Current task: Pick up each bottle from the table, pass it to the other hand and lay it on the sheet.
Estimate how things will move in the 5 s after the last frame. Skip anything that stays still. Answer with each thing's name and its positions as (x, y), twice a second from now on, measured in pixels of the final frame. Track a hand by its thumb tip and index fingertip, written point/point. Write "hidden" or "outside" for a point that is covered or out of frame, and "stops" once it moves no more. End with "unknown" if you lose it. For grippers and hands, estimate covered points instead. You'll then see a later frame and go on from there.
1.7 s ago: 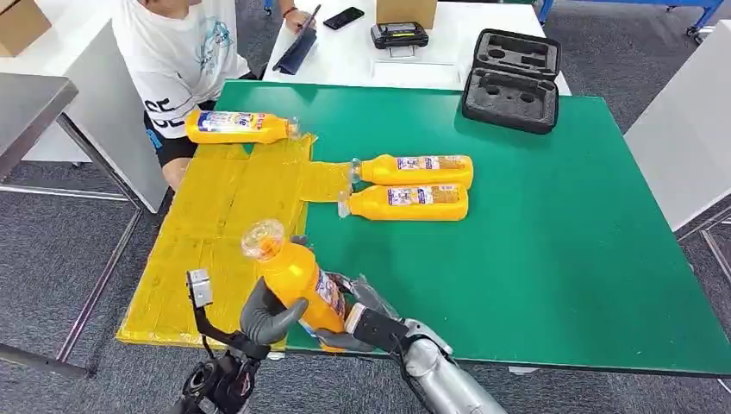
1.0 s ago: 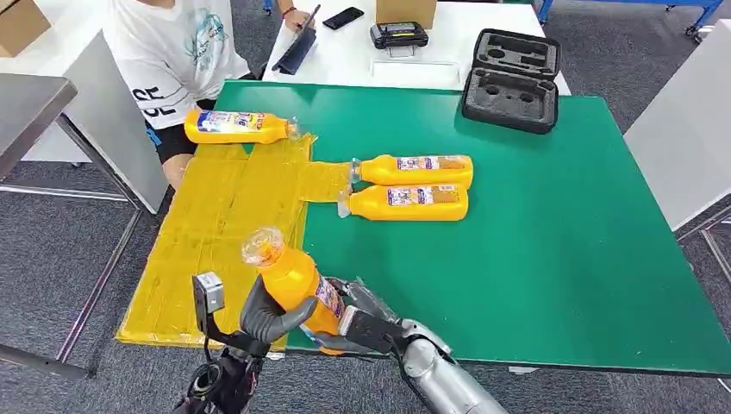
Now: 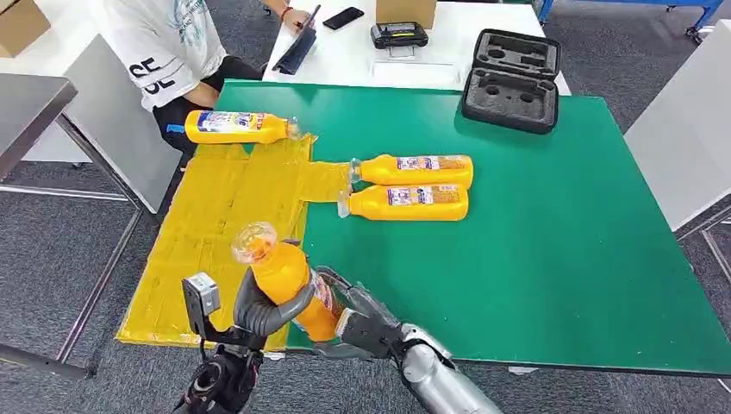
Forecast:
orange detergent bottle: (290, 284) (242, 265) (196, 245) (173, 244) (215, 272) (229, 277) (230, 277) (236, 269) (237, 265) (230, 262) (222, 264)
orange detergent bottle: (407, 202) (407, 202) (407, 202) (407, 202) (407, 202) (407, 202) (407, 202) (419, 223) (428, 276) (429, 300) (429, 301)
orange detergent bottle: (415, 172) (415, 172) (415, 172) (415, 172) (415, 172) (415, 172) (415, 172) (428, 190) (427, 229) (424, 247) (423, 247)
left robot hand: (311, 288)/(295, 242) (271, 272)/(228, 237) (228, 257)/(182, 221) (208, 259)/(195, 206) (244, 296)/(253, 248) (255, 303)/(270, 257) (256, 303)/(272, 256) (261, 297)/(284, 247) (264, 293)/(289, 239) (260, 290)/(283, 238) (251, 287)/(272, 241)
right robot hand: (316, 348)/(318, 269) (360, 312)/(351, 246) (399, 284)/(389, 221) (392, 284)/(415, 204) (386, 274)/(419, 192) (384, 271)/(418, 191) (384, 272)/(418, 191) (377, 274)/(410, 196) (367, 279)/(396, 201) (365, 280)/(392, 204) (369, 284)/(396, 209)
human hand on the left: outside outside outside outside outside outside (219, 41)/(224, 50) (361, 179)/(356, 204) (400, 257)/(372, 294) (307, 207)/(290, 235) (205, 156)/(200, 175)
human hand on the right: (299, 30)/(313, 24) (300, 29)/(314, 23) (300, 29)/(315, 23) (300, 30)/(315, 23) (300, 30)/(315, 23) (301, 31)/(316, 25) outside (377, 200)/(413, 191) (374, 228)/(408, 224) (345, 180)/(370, 180) (294, 119)/(309, 121)

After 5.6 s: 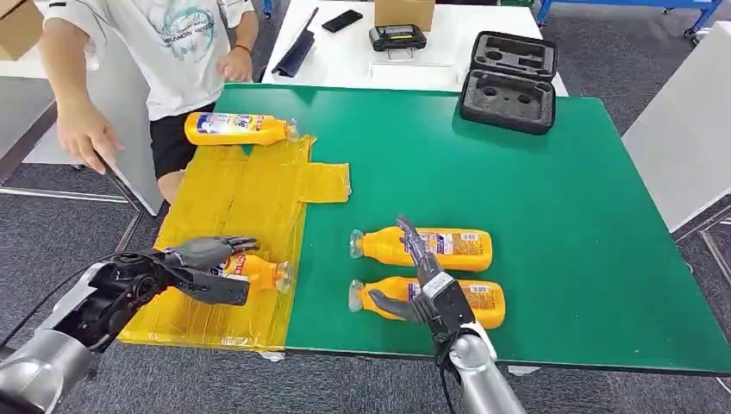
orange detergent bottle: (214, 270) (213, 273) (210, 275) (210, 275) (213, 270) (217, 231) (218, 171) (226, 158) stops
left robot hand: (238, 286)/(259, 246) (238, 279)/(270, 237) (233, 273)/(278, 230) (281, 255)/(283, 183) (261, 273)/(184, 215) (252, 278)/(171, 232) (253, 276)/(167, 228) (260, 276)/(171, 224) (263, 275)/(175, 222) (269, 273)/(184, 218) (270, 274)/(186, 219)
right robot hand: (372, 294)/(400, 218) (374, 295)/(402, 219) (378, 293)/(406, 219) (393, 296)/(422, 221) (443, 292)/(458, 222) (483, 292)/(493, 233) (481, 291)/(486, 230) (468, 289)/(468, 225) (448, 301)/(441, 235) (428, 319)/(422, 252) (451, 305)/(446, 249)
human hand on the left: (121, 146)/(114, 165) (177, 166)/(171, 188) (153, 178)/(133, 202) (189, 229)/(163, 252) (174, 240)/(157, 263) (179, 205)/(169, 227) (171, 149)/(167, 172) (163, 121)/(157, 158) outside outside outside
human hand on the right: (224, 75)/(232, 82) (231, 84)/(239, 90) outside outside outside outside outside (231, 73)/(238, 81) (228, 55)/(228, 65) (242, 65)/(241, 75) (242, 66)/(243, 77)

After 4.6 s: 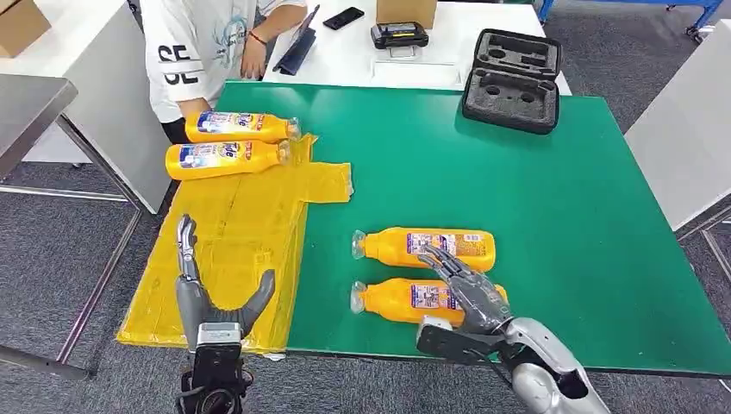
orange detergent bottle: (431, 302) (431, 302) (431, 302) (427, 295) (427, 291) (428, 286) (429, 277) (428, 265) (426, 254) (430, 268) (432, 272)
orange detergent bottle: (425, 248) (425, 248) (425, 248) (418, 237) (417, 234) (418, 233) (418, 231) (416, 221) (413, 209) stops
left robot hand: (270, 272)/(185, 217) (270, 274)/(186, 220) (270, 276)/(187, 221) (270, 275)/(190, 221) (271, 274)/(193, 221) (272, 274)/(197, 222) (274, 276)/(201, 223) stops
right robot hand: (425, 321)/(419, 254) (455, 303)/(450, 248) (458, 309)/(458, 259) (448, 303)/(446, 253) (444, 300)/(441, 252) (444, 301)/(442, 251) (453, 307)/(451, 256) (458, 285)/(456, 241) (462, 257)/(460, 221) (463, 257)/(465, 227) (464, 261)/(467, 228)

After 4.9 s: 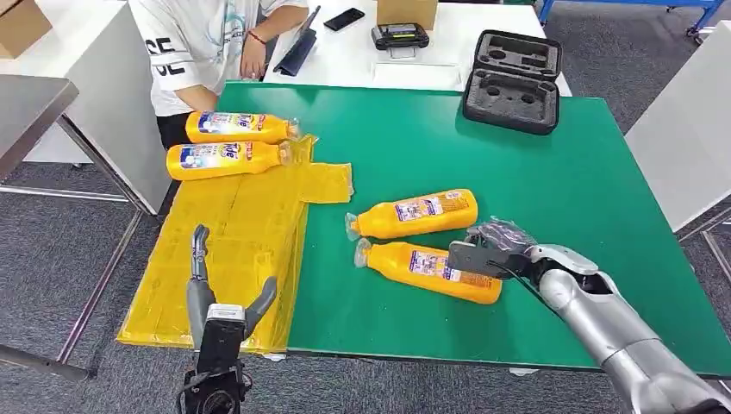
left robot hand: (272, 279)/(200, 226) (273, 281)/(202, 229) (271, 285)/(196, 231) (263, 289)/(176, 233) (264, 289)/(172, 232) (267, 284)/(177, 226) (268, 284)/(180, 228) (265, 284)/(176, 229) (264, 285)/(175, 231) (265, 287)/(179, 232) (267, 283)/(183, 229)
right robot hand: (465, 262)/(468, 231) (460, 256)/(464, 215) (452, 254)/(456, 206) (451, 249)/(460, 182) (449, 272)/(449, 200) (441, 292)/(448, 221) (457, 293)/(472, 226) (460, 296)/(473, 239) (460, 306)/(467, 254) (467, 308)/(475, 255) (474, 289)/(483, 233)

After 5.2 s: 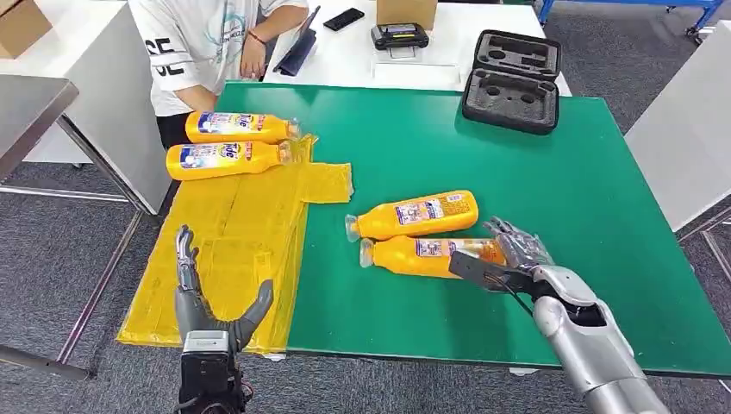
orange detergent bottle: (437, 256) (435, 258) (437, 258) (434, 258) (432, 260) (393, 273) (400, 252) (362, 260) (325, 269) (299, 278) (286, 286)
left robot hand: (268, 281)/(184, 228) (271, 279)/(192, 225) (273, 281)/(195, 228) (273, 280)/(195, 226) (273, 280)/(196, 226) (263, 292)/(201, 239) (246, 291)/(187, 234) (269, 297)/(218, 239) (292, 304)/(250, 243) (306, 311)/(276, 242) (307, 307)/(278, 236)
right robot hand: (477, 281)/(485, 224) (476, 288)/(475, 229) (480, 287)/(476, 232) (479, 288)/(479, 237) (476, 288)/(476, 237) (433, 319)/(441, 264) (423, 306)/(442, 252) (388, 314)/(405, 257) (353, 321)/(368, 263) (330, 329)/(343, 270) (319, 338)/(333, 279)

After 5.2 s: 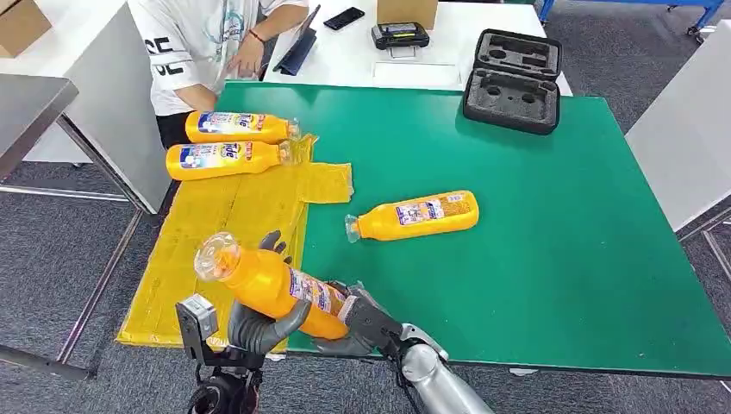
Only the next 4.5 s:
orange detergent bottle: (280, 289) (275, 288) (274, 296) (272, 298) (282, 291) (223, 258) (173, 234) (193, 234) (212, 247) (227, 257)
left robot hand: (307, 302)/(275, 233) (310, 303)/(273, 233) (299, 311)/(282, 263) (296, 317)/(280, 266) (313, 312)/(291, 265) (262, 270)/(219, 235) (217, 244)/(163, 212) (219, 255)/(184, 206) (227, 272)/(221, 221) (234, 286)/(250, 233)
right robot hand: (313, 341)/(328, 282) (311, 342)/(324, 282) (310, 345)/(323, 285) (307, 348)/(320, 286) (308, 340)/(302, 263) (352, 299)/(326, 239) (395, 289)/(357, 223) (404, 288)/(382, 214) (397, 284)/(403, 203) (392, 281)/(420, 194)
human hand on the right: (230, 66)/(239, 75) (238, 66)/(240, 77) (235, 66)/(240, 77) (246, 59)/(251, 71) (241, 66)/(242, 77) stops

